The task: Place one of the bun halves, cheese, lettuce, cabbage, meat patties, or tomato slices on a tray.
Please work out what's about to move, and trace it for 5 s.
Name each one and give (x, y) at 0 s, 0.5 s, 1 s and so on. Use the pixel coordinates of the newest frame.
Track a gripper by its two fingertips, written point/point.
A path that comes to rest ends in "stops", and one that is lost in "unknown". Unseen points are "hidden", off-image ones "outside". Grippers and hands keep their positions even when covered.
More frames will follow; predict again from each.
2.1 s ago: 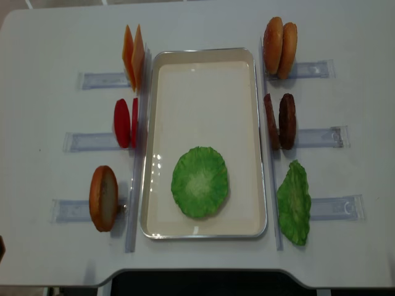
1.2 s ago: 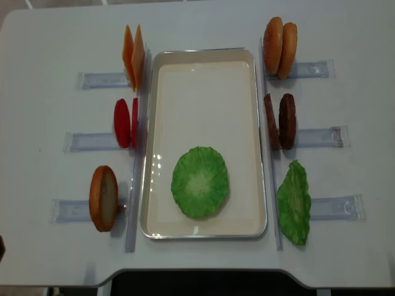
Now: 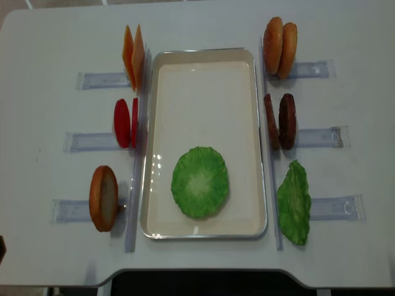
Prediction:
black robot gripper: outside (0, 234)/(6, 237) (0, 234)/(19, 238) (0, 235)/(18, 238) (0, 225)/(18, 228) (0, 179)/(27, 179) (2, 116)/(41, 115) (8, 81)/(53, 80) (25, 83)/(71, 83) (65, 94)/(109, 96) (102, 114)/(143, 114)

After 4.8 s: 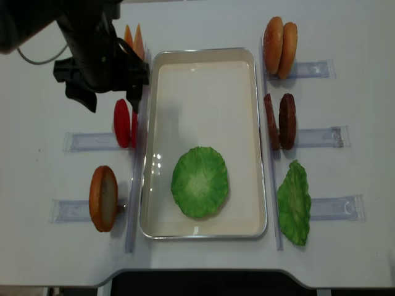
red tomato slice: (135, 123) (135, 123) (135, 123) (135, 123) (135, 123) (134, 123) (133, 123) (136, 128) (144, 137) (152, 147) (167, 149)
black robot gripper: (94, 112)/(136, 113) (118, 118)/(156, 116) (123, 123)/(160, 121) (127, 125)/(160, 124) (127, 123)/(155, 124) (128, 126)/(147, 126) (129, 129)/(139, 129) (132, 135)/(137, 135) (138, 146)/(142, 145) (143, 158)/(148, 155) (156, 162)/(161, 158)

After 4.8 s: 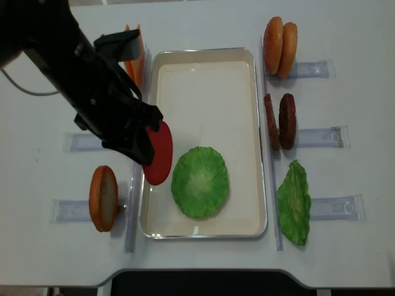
red tomato slice: (157, 153) (182, 144) (196, 148) (201, 163) (206, 177) (206, 170) (207, 172) (206, 174) (202, 177) stops
black robot gripper: (147, 165)/(151, 162) (170, 157)/(175, 153) (183, 161)/(188, 157) (188, 174)/(192, 170) (193, 187)/(197, 183) (194, 180)/(198, 176) (194, 182)/(198, 178) (189, 186)/(199, 181) (173, 188)/(192, 183) (142, 172)/(168, 172) (104, 148)/(133, 152)

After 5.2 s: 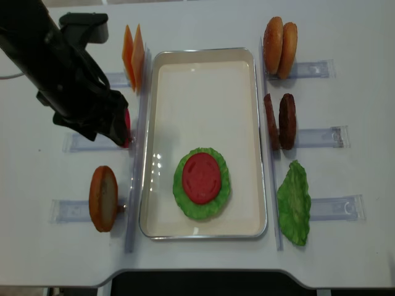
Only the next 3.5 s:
black robot gripper: (93, 141)/(122, 146) (7, 120)/(41, 121) (0, 147)/(10, 146) (0, 230)/(2, 230) (0, 233)/(28, 237) (0, 234)/(20, 237) (0, 233)/(23, 237) (0, 233)/(24, 237)

